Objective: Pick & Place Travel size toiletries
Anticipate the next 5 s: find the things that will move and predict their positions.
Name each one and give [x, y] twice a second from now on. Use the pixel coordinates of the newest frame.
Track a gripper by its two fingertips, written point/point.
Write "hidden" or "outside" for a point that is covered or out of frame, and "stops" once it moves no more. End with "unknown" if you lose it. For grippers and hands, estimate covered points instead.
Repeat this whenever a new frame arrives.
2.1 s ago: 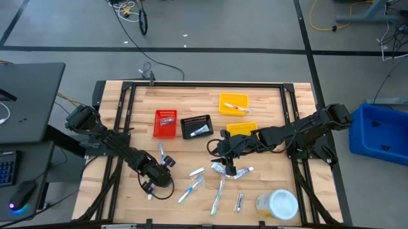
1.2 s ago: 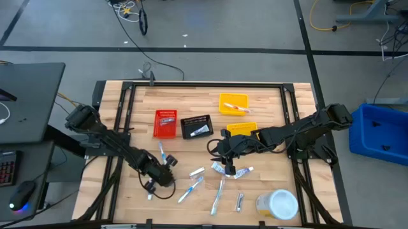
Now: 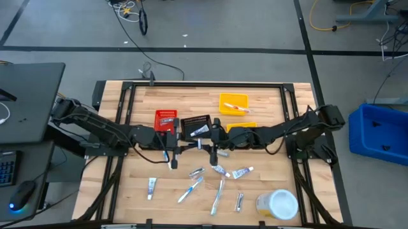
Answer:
dark disposable razor: [193, 145] [193, 144] [193, 141] [193, 140] [194, 140] [205, 139] [224, 138] hidden hidden hidden hidden
robot's left gripper: [199, 143]/[199, 145] [199, 141]/[199, 143] [199, 138]/[199, 140] [200, 136]/[200, 138] [199, 136]/[199, 139] [197, 132]/[197, 137] stops
robot's right gripper: [194, 145]/[195, 137] [193, 146]/[194, 137] [192, 146]/[192, 140] [192, 142]/[192, 139] [193, 141]/[193, 139] [206, 138]/[206, 135] [235, 135]/[236, 134] [246, 137]/[246, 135] [248, 136]/[249, 134] [249, 136]/[250, 133] [242, 137]/[244, 130]

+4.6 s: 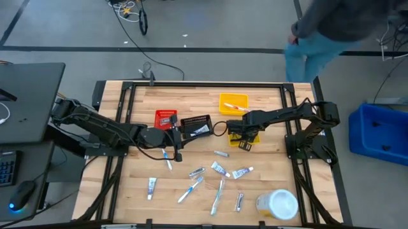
large silver nail clipper: [197, 172] [197, 172] [197, 172] [197, 172] [197, 172] [197, 172] [199, 169] [189, 156] [171, 131] hidden hidden
robot's left gripper: [196, 133]/[196, 138] [195, 134]/[195, 138] [193, 136]/[193, 141] [192, 146]/[192, 152] [195, 166]/[194, 172] [195, 169]/[194, 178] [195, 167]/[195, 171] [187, 158]/[187, 160] [166, 129]/[167, 131] stops
robot's right gripper: [248, 136]/[250, 132] [241, 136]/[244, 129] [224, 146]/[225, 141] [212, 160]/[212, 152] [208, 160]/[209, 152] stops

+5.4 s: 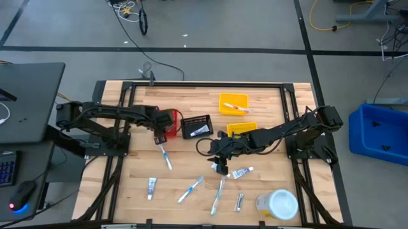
small white toothpaste tube: [151, 188] [151, 188] [151, 188] [151, 188] [151, 188] hidden hidden [154, 184] [157, 184] [172, 170] [191, 141]
robot's left gripper: [163, 126]/[164, 131] [176, 130]/[176, 135] [180, 147]/[180, 152] [168, 175]/[165, 180] [162, 187]/[160, 191] [161, 193]/[155, 198] [157, 186]/[148, 191] [158, 181]/[150, 187] [158, 183]/[154, 186] [174, 173]/[172, 176] [195, 138]/[196, 141]
robot's right gripper: [208, 160]/[208, 153] [211, 165]/[212, 158] stops

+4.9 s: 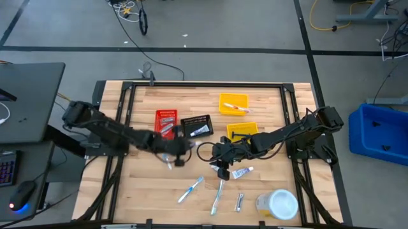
small white toothpaste tube: [190, 144] [194, 126] stops
blue and white wrapped toothbrush: [191, 190] [191, 190] [191, 190] [191, 190] [191, 190] [191, 190] [191, 190] [192, 186] [195, 180] [202, 170] [223, 141]
robot's left gripper: [193, 145]/[193, 148] [196, 127]/[196, 130] [195, 127]/[195, 130] [197, 129]/[198, 132] [195, 129]/[195, 133] [197, 125]/[198, 131] [191, 127]/[191, 133] stops
robot's right gripper: [210, 164]/[211, 160] [211, 164]/[212, 160] [211, 164]/[212, 160] [208, 161]/[209, 156] [199, 173]/[198, 164] [197, 182]/[195, 173] [199, 185]/[197, 176] [200, 184]/[198, 177] [199, 183]/[198, 180] [211, 169]/[210, 166] [236, 142]/[236, 139]

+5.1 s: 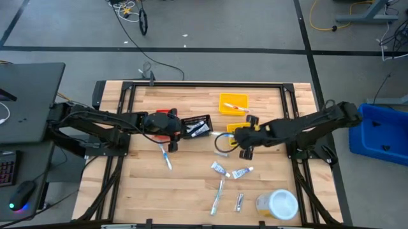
blue and white wrapped toothbrush: [228, 135] [242, 107] [244, 104] hidden hidden hidden [238, 105] stops
robot's left gripper: [190, 129]/[190, 135] [190, 129]/[191, 135] [190, 129]/[191, 135] [190, 129]/[191, 135] [190, 129]/[191, 135] [191, 130]/[191, 136] [193, 134]/[193, 140] [191, 142]/[191, 148] stops
robot's right gripper: [237, 138]/[238, 134] [247, 113]/[249, 110] [244, 110]/[247, 107] [243, 108]/[246, 105] [241, 110]/[246, 103] [233, 118]/[237, 112] [226, 143]/[227, 136] [219, 159]/[220, 148] [221, 156]/[223, 148] [225, 157]/[225, 151] [225, 157]/[225, 155]

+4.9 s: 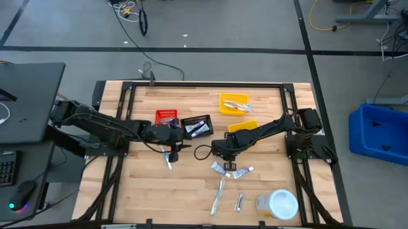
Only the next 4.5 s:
slim silver nail clipper: hidden hidden hidden [198, 149] [194, 149] [194, 147] [189, 141] [177, 128] [170, 122] [168, 128]
robot's left gripper: [192, 140]/[192, 146] [192, 142]/[191, 148] [193, 144]/[194, 150] [196, 145]/[196, 154] [196, 146]/[196, 152] [195, 148]/[195, 150] [186, 140]/[187, 142] [165, 122]/[166, 124] [171, 128]/[172, 130] [170, 126]/[172, 131]
robot's right gripper: [226, 157]/[226, 154] [222, 156]/[222, 154] [210, 152]/[210, 150] [202, 151]/[202, 148] [199, 150]/[199, 147] [198, 151]/[198, 147] [202, 148]/[204, 139] [202, 150]/[204, 138] stops

